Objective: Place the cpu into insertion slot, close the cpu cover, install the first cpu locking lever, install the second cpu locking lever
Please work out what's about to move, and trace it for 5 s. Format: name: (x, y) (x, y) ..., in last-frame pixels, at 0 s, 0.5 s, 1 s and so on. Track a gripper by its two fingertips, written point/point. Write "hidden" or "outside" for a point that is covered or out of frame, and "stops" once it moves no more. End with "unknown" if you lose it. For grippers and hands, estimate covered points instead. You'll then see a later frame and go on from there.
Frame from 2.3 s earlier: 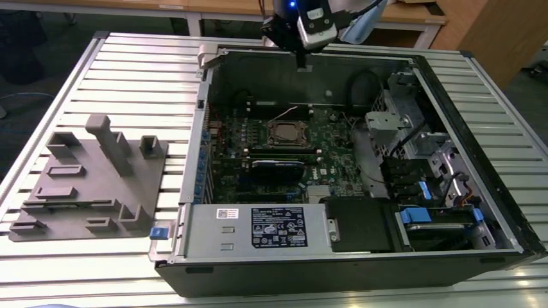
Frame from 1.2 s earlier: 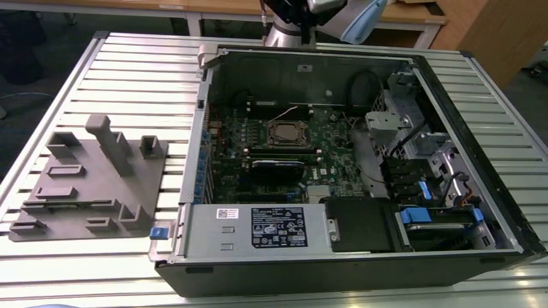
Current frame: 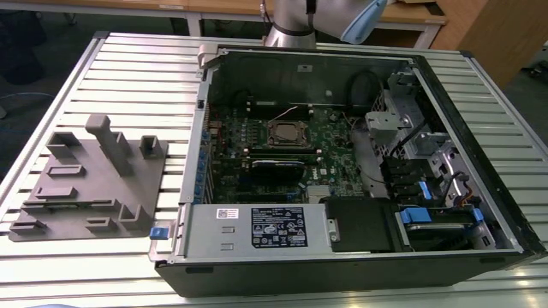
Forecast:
gripper: (310, 23)/(310, 23) (312, 10)/(312, 10) (312, 11)/(312, 11) (312, 11)/(312, 11) (312, 11)/(312, 11) (312, 11)/(312, 11) (311, 17)/(311, 17) (311, 25)/(310, 25) (310, 31)/(310, 31) (309, 36)/(309, 36) (308, 40)/(308, 40)

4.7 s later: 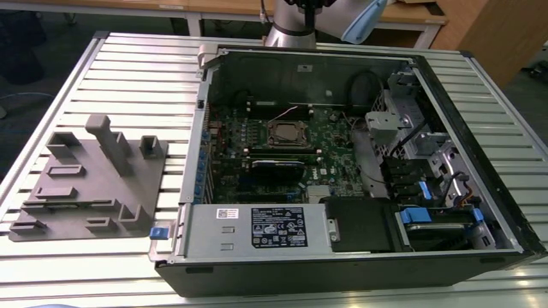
gripper: (309, 38)/(309, 38) (308, 41)/(308, 41) (308, 41)/(308, 41) (308, 43)/(308, 43) (308, 45)/(308, 45) (308, 45)/(307, 45) (307, 48)/(307, 48) (307, 50)/(307, 50) stops

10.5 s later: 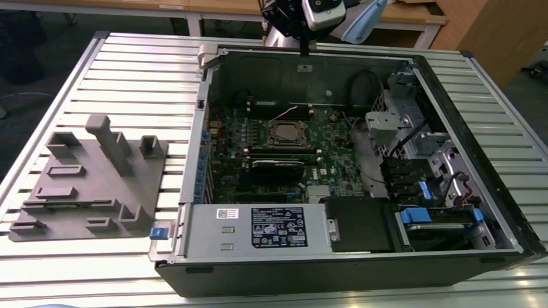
gripper: (305, 63)/(305, 63) (305, 64)/(304, 64) (305, 64)/(304, 64) (305, 64)/(304, 64) (305, 65)/(304, 65) (304, 68)/(304, 68) (304, 71)/(304, 71) (303, 76)/(303, 76) (301, 80)/(300, 80) stops

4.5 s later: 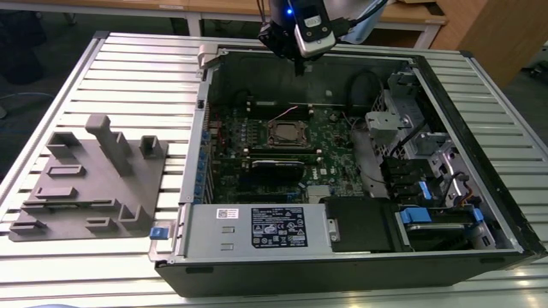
gripper: (300, 80)/(300, 80) (300, 81)/(300, 81) (300, 83)/(299, 83) (299, 84)/(299, 84) (299, 84)/(299, 84) (299, 84)/(299, 84) (299, 86)/(298, 86) (299, 87)/(298, 87) (299, 87)/(298, 87) (298, 89)/(298, 89) (298, 92)/(297, 92)

